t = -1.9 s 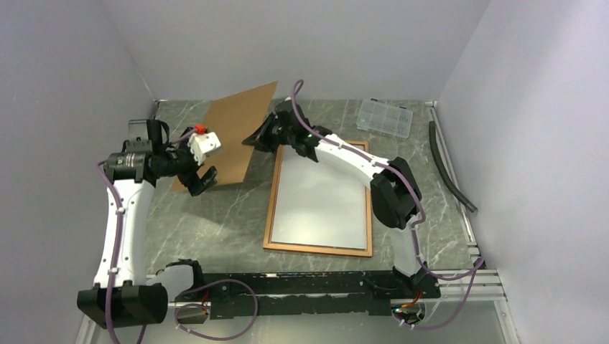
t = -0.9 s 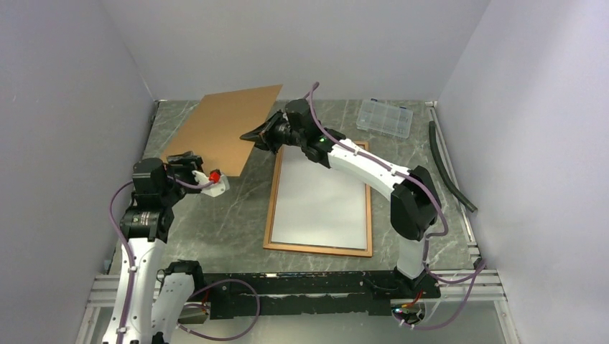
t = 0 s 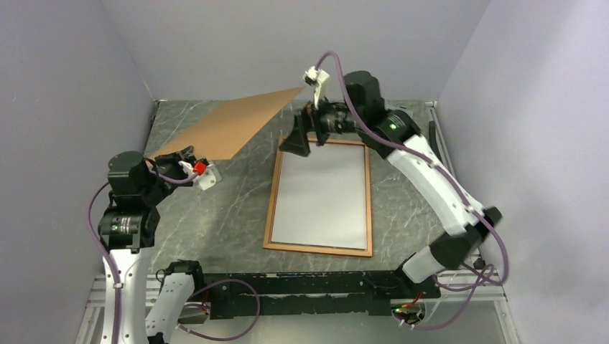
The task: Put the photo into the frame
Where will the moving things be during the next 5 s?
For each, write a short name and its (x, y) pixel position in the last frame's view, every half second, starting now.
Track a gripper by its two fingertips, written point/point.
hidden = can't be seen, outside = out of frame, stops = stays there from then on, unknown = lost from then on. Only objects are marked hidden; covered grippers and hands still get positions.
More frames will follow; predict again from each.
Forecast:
brown backing board: (228, 124) (249, 171) (245, 173) (245, 170) (259, 148) (293, 140) (321, 170) (326, 175) (326, 182) stops
robot's left gripper: (193, 148)/(193, 148) (208, 179)/(208, 179) (209, 180)/(209, 180) (207, 180)/(207, 181) (185, 120)/(209, 153) (172, 96)/(203, 120) (189, 135)/(213, 150) (199, 156)/(221, 167) (203, 158)/(224, 168) stops
robot's right gripper: (280, 147)/(296, 129) (300, 170)/(306, 136) (287, 184)/(287, 158) (279, 167)/(279, 166) (278, 145)/(278, 145) (309, 110)/(310, 110) (350, 141)/(350, 141) (359, 151)/(359, 152) (358, 159)/(358, 160) stops

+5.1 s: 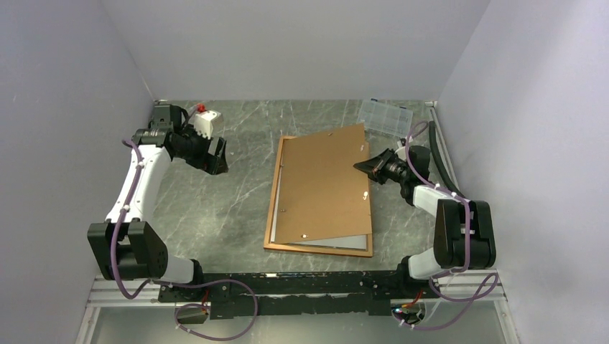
robot's left gripper: (208, 160)/(228, 169) (214, 165)/(233, 174) (229, 175)/(246, 185) (230, 175)/(246, 185) (230, 175)/(246, 185) (229, 175)/(246, 185) (229, 175)/(246, 185) (245, 187)/(257, 190) (259, 196)/(265, 196) (264, 202)/(268, 202) (266, 203)/(269, 203)
robot's right gripper: (355, 165)/(356, 165) (356, 171)/(356, 172) (356, 172)/(356, 173) (352, 178)/(355, 182) (344, 175)/(357, 181) (340, 179)/(364, 184) (336, 174)/(359, 178) (306, 173)/(313, 175) (281, 201)/(291, 201) (276, 204)/(287, 202) (272, 207)/(281, 205)

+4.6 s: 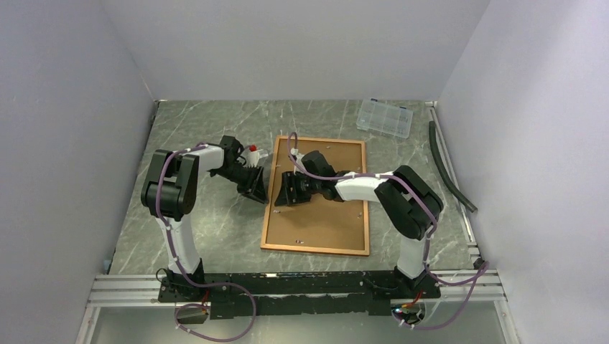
brown backing board: (318, 194) (318, 194) (318, 194) (317, 194) (316, 194) (317, 194) (318, 194) (318, 194) (317, 194) (310, 193) (294, 191)
wooden picture frame: (318, 195) (318, 195) (318, 195) (317, 195) (316, 195) (317, 195) (318, 195) (318, 195) (317, 195) (310, 193) (294, 191)
robot's left gripper: (265, 202)/(269, 202) (266, 203)/(268, 203) (266, 203)/(268, 203) (266, 203)/(268, 203) (265, 203)/(267, 203) (267, 203)/(267, 203) (267, 203)/(267, 203) (265, 200)/(265, 200) (251, 200)/(252, 201) (257, 213)/(257, 214) (257, 236)/(258, 239)
robot's right gripper: (275, 204)/(285, 203) (271, 208)/(280, 206) (270, 212)/(277, 210) (268, 215)/(274, 213) (265, 214)/(271, 213) (269, 218)/(272, 218) (265, 216)/(269, 216) (271, 191)/(286, 190) (350, 158)/(371, 168) (339, 155)/(358, 165) (290, 142)/(309, 147)

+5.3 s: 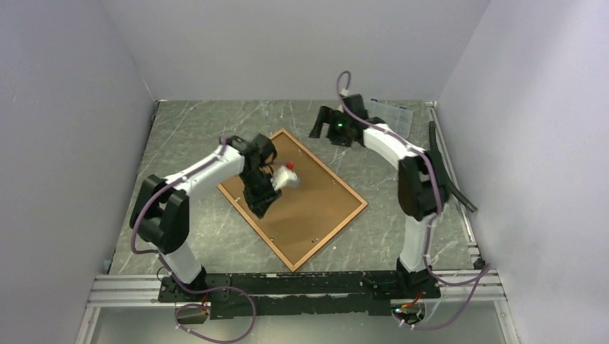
brown backing board: (288, 194) (288, 194) (289, 193) (295, 193) (302, 198) stops
wooden picture frame: (288, 194) (288, 194) (289, 193) (295, 193) (302, 198) stops
robot's left gripper: (259, 210)/(262, 217) (223, 143)/(231, 146) (238, 160)/(241, 161) (232, 189)/(233, 189) (215, 168)/(230, 171) (198, 168)/(214, 166) (230, 187)/(235, 185) (239, 188)/(239, 188) stops
robot's right gripper: (310, 136)/(331, 142) (333, 204)/(355, 213) (332, 210)/(352, 222) (343, 173)/(363, 186) (324, 139)/(346, 145) (259, 159)/(281, 157) (238, 185)/(256, 182) (238, 182)/(254, 180) (235, 183)/(251, 182) stops

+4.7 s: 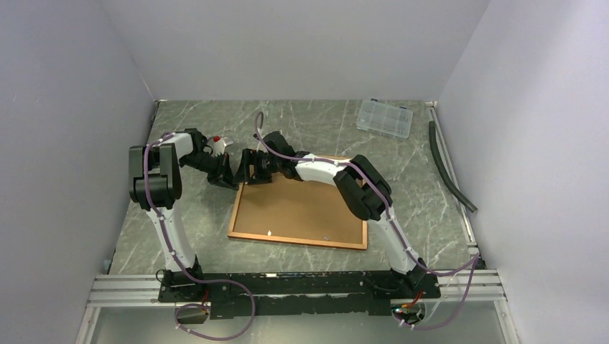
brown backing board: (302, 198) (302, 198) (302, 198) (302, 198) (301, 197) (299, 193) (287, 182) (280, 177) (280, 177) (285, 181) (298, 187)
wooden picture frame: (302, 198) (302, 198) (302, 198) (302, 198) (301, 197) (299, 194) (287, 183) (280, 178) (280, 178) (285, 181) (298, 187)
robot's left gripper: (239, 188)/(239, 188) (239, 188)/(239, 188) (239, 188)/(239, 188) (235, 189)/(236, 189) (226, 208)/(228, 209) (230, 215)/(231, 216) (239, 230)/(240, 231) (230, 182)/(237, 189) (206, 157)/(213, 158) (221, 181)/(224, 182) (247, 204)/(249, 204)
robot's right gripper: (234, 181)/(248, 183) (233, 179)/(247, 182) (233, 179)/(246, 181) (246, 169)/(265, 173) (355, 162)/(375, 176) (344, 166)/(363, 179) (302, 127)/(322, 135) (322, 136)/(344, 145) (318, 198)/(339, 207) (315, 190)/(334, 201) (335, 169)/(353, 183)

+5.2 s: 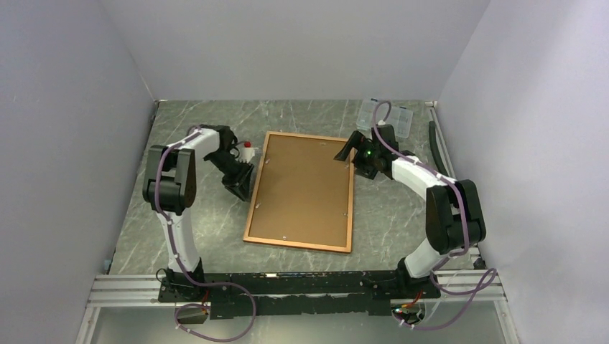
robot's left gripper: (245, 200)/(249, 200) (249, 198)/(253, 197) (253, 201)/(253, 201) (253, 201)/(253, 201) (253, 201)/(253, 201) (253, 201)/(253, 201) (253, 201)/(253, 201) (247, 201)/(249, 200) (247, 214)/(250, 214) (254, 213)/(257, 214) (257, 185)/(263, 182)
robot's right gripper: (335, 158)/(354, 171) (274, 188)/(294, 189) (254, 201)/(272, 203) (246, 202)/(264, 205) (241, 203)/(259, 206) (241, 203)/(259, 206) (241, 203)/(258, 205) (252, 189)/(270, 192) (337, 156)/(355, 168) (321, 157)/(340, 167) (278, 154)/(296, 162)

